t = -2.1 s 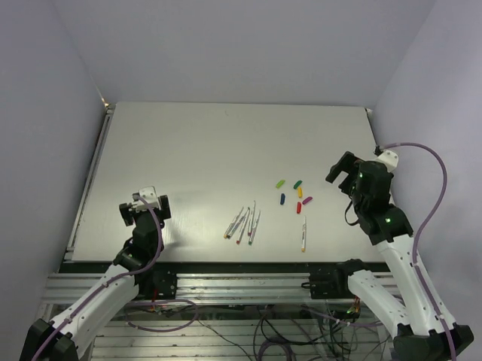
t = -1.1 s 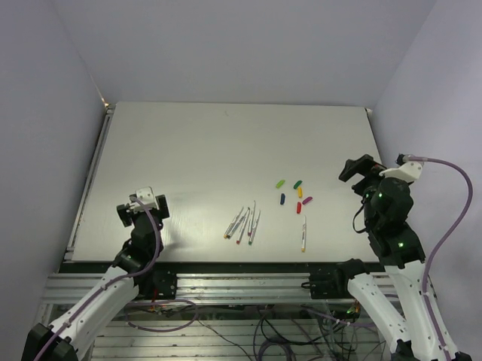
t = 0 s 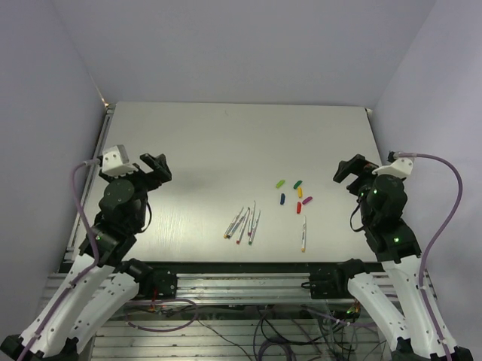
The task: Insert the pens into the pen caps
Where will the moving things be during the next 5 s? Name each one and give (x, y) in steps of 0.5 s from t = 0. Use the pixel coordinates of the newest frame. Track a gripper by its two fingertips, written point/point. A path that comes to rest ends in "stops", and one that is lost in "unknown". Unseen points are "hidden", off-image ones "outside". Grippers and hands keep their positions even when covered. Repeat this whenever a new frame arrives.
robot's left gripper: (137, 163)/(163, 155) (162, 169)/(187, 165) (176, 180)/(194, 180) (188, 197)/(203, 199) (210, 211)/(229, 217) (214, 208)/(229, 212) (220, 208)/(234, 213) (225, 215)/(237, 220) (226, 217)/(238, 222) (226, 211)/(239, 216) (225, 212)/(237, 217)
robot's right gripper: (342, 161)/(369, 173) (341, 163)/(368, 177) (338, 169)/(358, 180) (339, 191)/(342, 192) (333, 196)/(338, 199) (331, 199)/(333, 200) (330, 199)/(331, 200) (330, 199)/(332, 200) (330, 199)/(331, 200) (328, 202)/(329, 203) (327, 202)/(328, 203)

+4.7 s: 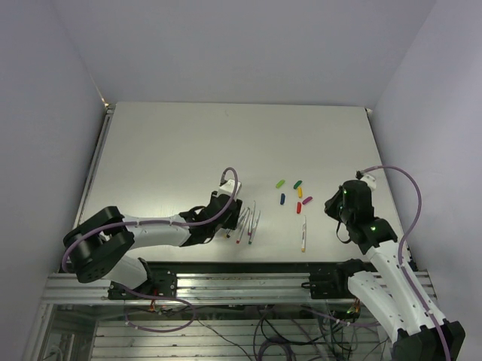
white pen with yellow end: (233, 222) (231, 222) (231, 222) (231, 222) (232, 222) (233, 221) (234, 221) (224, 221) stops
robot's left gripper: (225, 210)/(238, 215) (225, 213)/(237, 218) (224, 215)/(236, 219) (224, 217)/(236, 221) (221, 222)/(232, 226) (231, 220)/(235, 221) (233, 221)/(233, 221) (222, 220)/(222, 220) stops
robot's right gripper: (327, 202)/(328, 203) (327, 203)/(328, 203) (327, 203)/(328, 204) (327, 203)/(328, 203) (327, 202)/(328, 203) (327, 201)/(329, 202) (326, 203)/(327, 203) (318, 193)/(320, 194) (302, 188)/(310, 190) (297, 190)/(305, 191) (296, 191)/(304, 192)

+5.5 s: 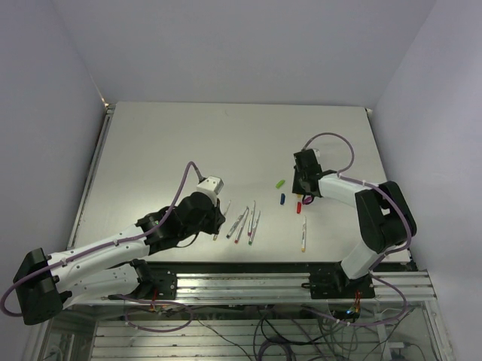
white pen with yellow end: (222, 220) (222, 220) (233, 211) (242, 202) (249, 193) (255, 187) (254, 186) (253, 186) (252, 185) (250, 185) (248, 187)
yellow pen cap: (299, 193) (297, 194) (291, 167) (282, 158) (272, 154) (263, 153) (259, 156) (257, 157) (256, 160) (252, 165) (249, 168)
robot's left gripper: (223, 218)/(223, 218) (223, 219)/(223, 219) (232, 211)/(232, 211) (251, 199)/(251, 199) (256, 187)/(256, 187) (257, 186)/(257, 186) (256, 185)/(256, 185) (254, 185)/(254, 185) (253, 183)/(253, 183) (251, 182)/(251, 182) (248, 183)/(248, 183)
robot's right gripper: (296, 189)/(300, 190) (297, 193)/(298, 193) (292, 158)/(293, 158) (275, 155)/(276, 155) (270, 148)/(270, 148) (264, 150)/(264, 150) (260, 153)/(260, 152) (259, 154)/(259, 153) (257, 156)/(258, 155) (252, 162)/(253, 161) (248, 168)/(249, 167)

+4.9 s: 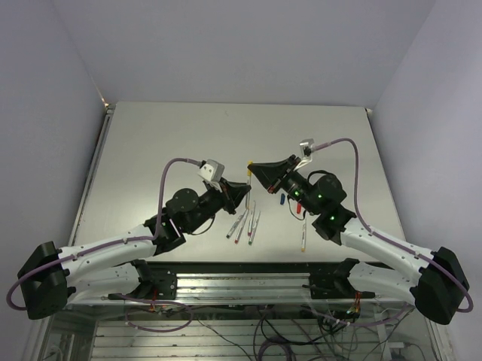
white pen with yellow end: (249, 187) (244, 188) (238, 191) (222, 182) (212, 167) (211, 165) (213, 167) (217, 166) (220, 166) stops
yellow pen cap: (249, 168) (245, 170) (239, 173) (223, 165) hidden hidden hidden hidden hidden (222, 152) (222, 152)
robot's left gripper: (249, 183)/(249, 183) (244, 186)/(244, 186) (240, 185)/(240, 185) (224, 182)/(224, 182) (212, 163)/(212, 163) (211, 167)/(211, 167) (217, 164)/(217, 164) (222, 164)/(222, 164) (218, 164)/(227, 163) (210, 160)/(223, 160) (221, 197)/(234, 203)
robot's right gripper: (249, 167)/(250, 166) (244, 171)/(245, 171) (238, 160)/(243, 159) (260, 144)/(283, 143) (272, 155)/(293, 156) (275, 163)/(295, 165) (275, 168)/(295, 169) (270, 170)/(290, 171) (269, 171)/(288, 172) (272, 169)/(291, 171) (289, 170)/(306, 176)

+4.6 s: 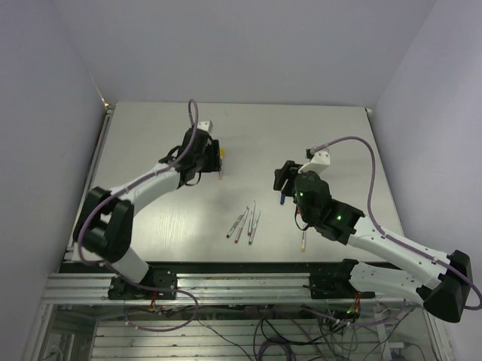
white pen with blue end: (238, 223) (238, 223) hidden hidden hidden (234, 220) (233, 218) (231, 218) (229, 219) (226, 220) (223, 222)
robot's left gripper: (209, 164)/(223, 165) (221, 199)/(234, 205) (229, 216)/(240, 225) (228, 216)/(238, 224) (232, 217)/(241, 223) (231, 214)/(239, 219) (234, 212)/(242, 217) (232, 214)/(237, 216) (235, 215)/(235, 215) (230, 218)/(230, 218) (226, 217)/(226, 217)
robot's right gripper: (277, 170)/(292, 172) (297, 171)/(313, 177) (295, 180)/(310, 185) (292, 183)/(306, 188) (290, 183)/(304, 188) (294, 182)/(308, 189) (297, 184)/(310, 191) (296, 185)/(310, 192) (296, 189)/(309, 195) (287, 195)/(296, 197) (276, 193)/(285, 194)

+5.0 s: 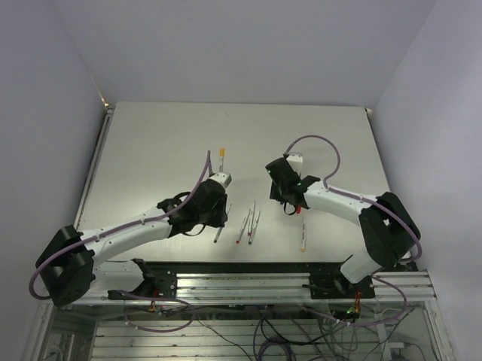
white pen with blue end: (223, 223) (223, 221) (222, 222) (222, 222) (231, 214) (242, 205) (249, 195) stops
blue pen cap: (282, 199) hidden hidden (282, 199) (275, 184) (269, 172) (264, 162) (260, 163) (261, 162) (260, 163) (257, 165)
robot's left gripper: (226, 218)/(226, 218) (225, 216)/(225, 216) (224, 216)/(224, 216) (224, 217)/(224, 217) (232, 210)/(232, 210) (246, 197)/(246, 197) (253, 189)/(253, 189) stops
robot's right gripper: (275, 193)/(284, 194) (277, 196)/(286, 198) (279, 196)/(287, 197) (282, 196)/(283, 196) (275, 178)/(275, 178) (268, 165)/(269, 165) (265, 154)/(266, 155) (260, 160)/(261, 160) (263, 157)/(263, 158) (262, 159)/(263, 159) (259, 162)/(260, 162)

